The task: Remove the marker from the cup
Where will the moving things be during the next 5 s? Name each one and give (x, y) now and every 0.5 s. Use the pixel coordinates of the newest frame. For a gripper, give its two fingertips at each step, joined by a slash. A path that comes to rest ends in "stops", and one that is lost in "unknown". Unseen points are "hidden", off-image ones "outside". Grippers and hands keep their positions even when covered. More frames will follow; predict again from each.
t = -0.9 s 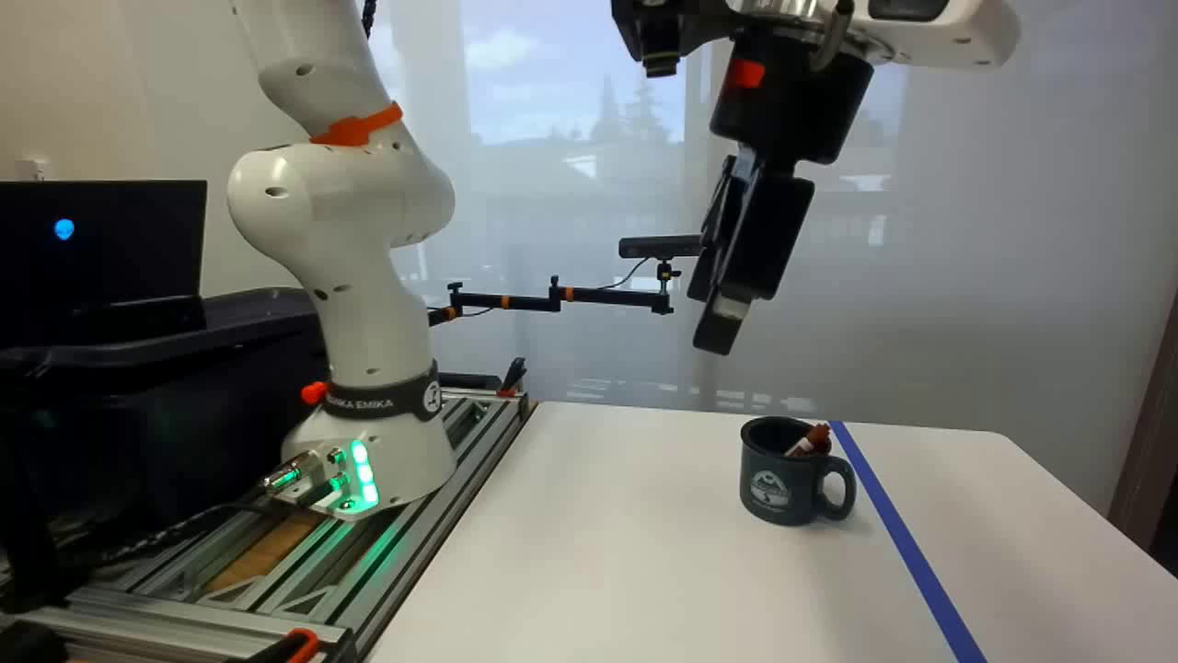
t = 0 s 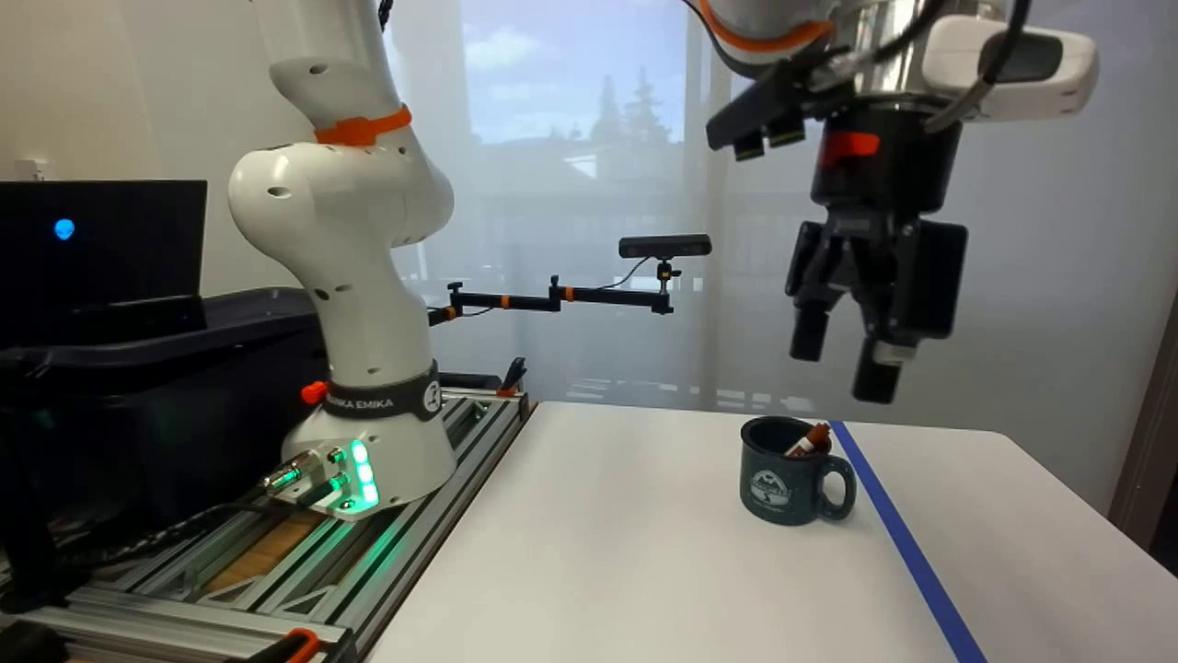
gripper: (870, 402)/(805, 364) (917, 423)/(837, 391) (922, 397)/(845, 375) (844, 387)/(795, 363) (840, 414)/(785, 398) (844, 416)/(787, 400) (857, 414)/(805, 396) (851, 420)/(810, 396) (842, 426)/(811, 396) (835, 435)/(805, 405) (827, 436)/(813, 422)

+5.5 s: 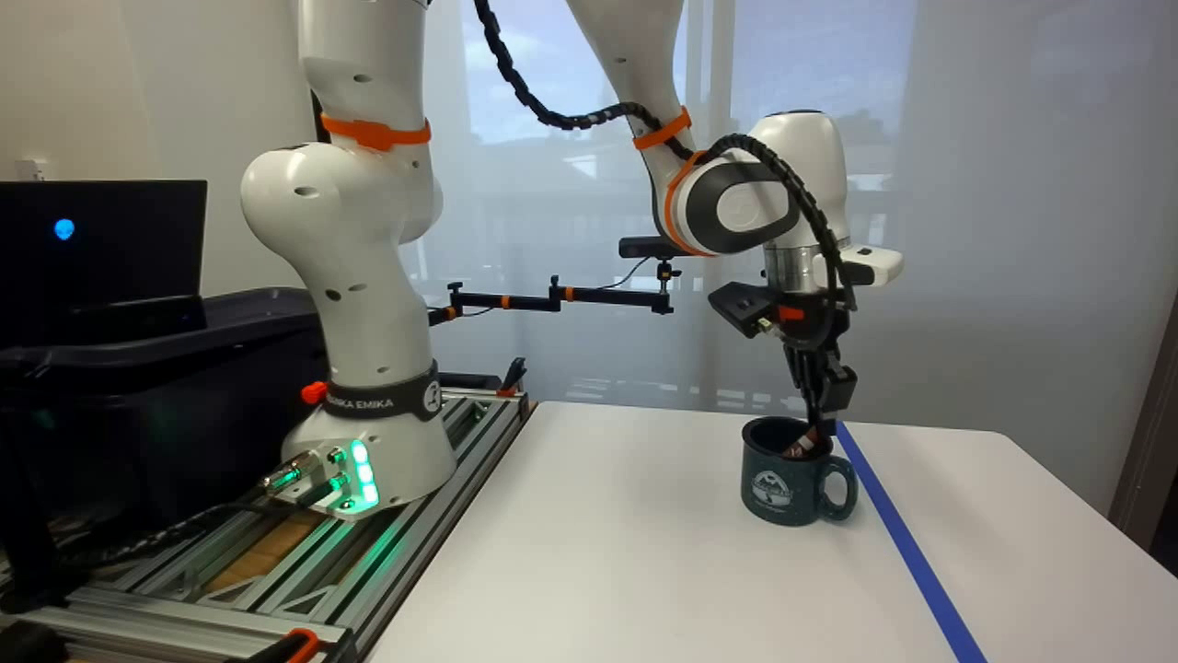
brown Expo marker: (791, 457) (797, 436) (804, 409) (778, 453) (758, 474) (742, 496) (739, 520) (749, 536) (758, 552) stops
gripper: (826, 435)/(820, 428) (838, 404)/(831, 399) (845, 374)/(840, 368) (813, 432)/(812, 423) (792, 455)/(794, 444) (771, 486)/(774, 472) (765, 534)/(769, 519) (791, 571)/(794, 555) (834, 578)/(831, 530) (821, 533)/(810, 473) (837, 508)/(816, 457)

